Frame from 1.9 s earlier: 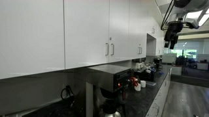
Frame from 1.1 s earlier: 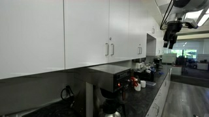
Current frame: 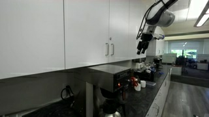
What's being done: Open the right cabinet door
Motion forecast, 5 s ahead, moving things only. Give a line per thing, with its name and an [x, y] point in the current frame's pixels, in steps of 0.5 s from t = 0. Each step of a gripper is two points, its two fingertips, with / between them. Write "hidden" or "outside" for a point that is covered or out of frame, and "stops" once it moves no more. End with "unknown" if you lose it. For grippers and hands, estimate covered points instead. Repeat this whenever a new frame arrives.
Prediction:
gripper: [142, 53]/[138, 54] [132, 53]/[128, 55] [130, 54]/[126, 55] [129, 54]/[125, 55] [125, 52]/[121, 53] [119, 51]/[115, 52] [115, 51]/[111, 52] [114, 52]/[111, 52] [113, 52]/[113, 52] [115, 52]/[114, 52] [119, 52]/[118, 52]

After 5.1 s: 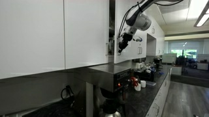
white cabinet door with lock: [122, 31] [125, 31] [129, 31] [133, 31] [135, 31] [137, 32] stops
gripper: [120, 52]/[120, 52] [125, 52]/[125, 52] [133, 52]/[132, 53] [141, 52]/[141, 53] [144, 53]/[143, 53] [149, 46]/[149, 47] [157, 39]/[157, 38] [156, 39]/[157, 36] [154, 38]/[155, 35] [151, 35]/[149, 34] [149, 33]/[144, 34]

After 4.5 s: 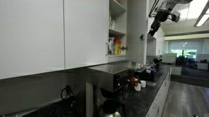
white cabinet door with lock: [137, 32] [137, 32] [137, 32] [138, 32] [138, 32] [140, 32] [141, 32] stops
gripper: [152, 36]/[150, 34] [149, 33]/[145, 34] [151, 30]/[144, 33] [153, 28]/[145, 33] [154, 27]/[146, 32] [158, 25]/[150, 31] [162, 25]/[154, 32] [164, 25]/[156, 32] [157, 31]/[150, 36] [153, 35]/[145, 38] [150, 38]/[143, 39]

